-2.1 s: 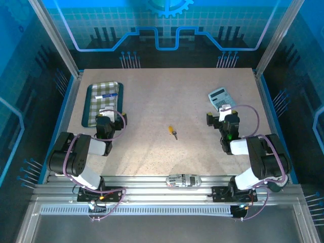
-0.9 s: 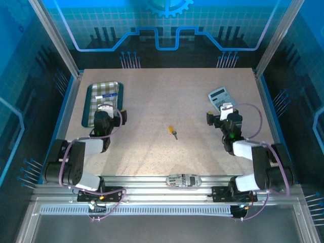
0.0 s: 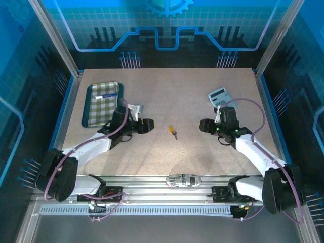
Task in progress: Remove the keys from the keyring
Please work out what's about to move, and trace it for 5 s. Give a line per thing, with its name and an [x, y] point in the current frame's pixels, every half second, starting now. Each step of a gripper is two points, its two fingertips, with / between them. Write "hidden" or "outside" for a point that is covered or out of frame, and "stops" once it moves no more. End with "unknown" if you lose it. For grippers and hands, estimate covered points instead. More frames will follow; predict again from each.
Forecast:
robot's left gripper: [147, 122]/[154, 123] [165, 129]/[171, 133] [169, 133]/[173, 136] [170, 135]/[171, 135] [170, 128]/[174, 132] [169, 135]/[174, 140] [171, 133]/[174, 136] [172, 132]/[174, 135] [172, 133]/[177, 137] [172, 132]/[177, 137] [174, 134]/[176, 136]
robot's right gripper: [202, 124]/[212, 126] [202, 129]/[211, 132] [202, 130]/[212, 133] stops

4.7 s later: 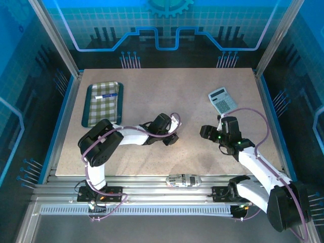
keyring with keys and yellow tag: [173, 133] [177, 135] [177, 130] [177, 124] [177, 118] [175, 110] [174, 103] [174, 101] [171, 100] stops
robot's left gripper: [172, 132]/[176, 137] [176, 135]/[176, 135] [177, 131]/[177, 131] [177, 125]/[177, 125] [174, 116]/[175, 116] [172, 114]/[173, 115] [153, 101]/[163, 113] [159, 98]/[166, 107] [167, 96]/[173, 106] [170, 92]/[176, 103] [171, 93]/[176, 102]
robot's right gripper: [203, 129]/[214, 133] [203, 129]/[214, 133] [203, 130]/[214, 134] [191, 128]/[196, 129] [182, 114]/[185, 114] [177, 113]/[177, 113] [175, 101]/[175, 101] [174, 98]/[174, 98] [174, 94]/[174, 95] stops

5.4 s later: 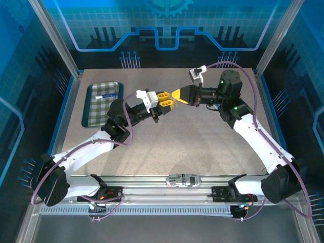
robot's right gripper: [173, 95]/[173, 95] [173, 94]/[173, 94] [173, 93]/[173, 93] [174, 94]/[174, 94] [177, 97]/[177, 97] [179, 102]/[179, 102] [179, 103]/[181, 102] [176, 106]/[181, 101] [175, 101]/[178, 97] [171, 102]/[173, 98] [174, 102]/[174, 102]

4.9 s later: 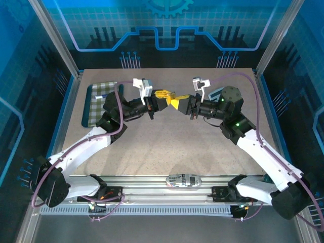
keyring with keys and yellow tag: [172, 96] [172, 99] [172, 102] [172, 103] [172, 105] [171, 106] [169, 106] [166, 106] [166, 108] stops
robot's left gripper: [172, 95]/[173, 95] [171, 97]/[171, 97] [171, 99]/[171, 99] [172, 100]/[172, 100] [172, 101]/[172, 102] [172, 102]/[172, 102] [171, 104]/[171, 104] [169, 107]/[169, 107] [169, 108]/[169, 109] [162, 103]/[167, 112] [155, 103]/[162, 116]
robot's right gripper: [173, 102]/[173, 101] [174, 103]/[174, 103] [175, 105]/[175, 105] [176, 107]/[176, 106] [176, 109]/[176, 108] [175, 110]/[175, 109] [172, 109]/[172, 109] [169, 108]/[169, 107] [169, 109]/[169, 109] [168, 112]/[168, 111] [169, 109]/[169, 109]

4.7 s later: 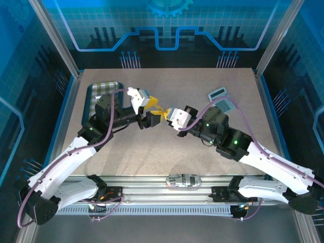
robot's left gripper: [158, 102]/[165, 112] [153, 103]/[159, 116] [156, 101]/[160, 111] [164, 99]/[164, 113] [160, 104]/[160, 112] [161, 105]/[161, 113] [163, 108]/[163, 112] [163, 109]/[163, 112] [165, 108]/[164, 113] [161, 106]/[161, 112] [158, 99]/[159, 106]

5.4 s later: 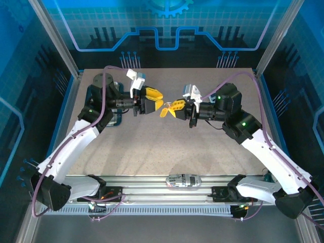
keyring with keys and yellow tag: [166, 109] [166, 109] [166, 109] [167, 108] [167, 107] [168, 107] [171, 105] [170, 104] stops
robot's left gripper: [162, 96]/[163, 102] [164, 98]/[163, 104] [166, 100]/[165, 104] [166, 104]/[166, 104] [165, 101]/[165, 101] [164, 99]/[164, 99] [158, 92]/[159, 98] [157, 90]/[160, 97] [163, 91]/[165, 98] [168, 95]/[168, 98] [168, 96]/[169, 96]
robot's right gripper: [170, 108]/[170, 108] [170, 108]/[170, 108] [170, 108]/[170, 108] [171, 107]/[171, 107] [173, 108]/[173, 108] [173, 108]/[173, 107] [174, 106]/[174, 105] [173, 102]/[173, 102] stops

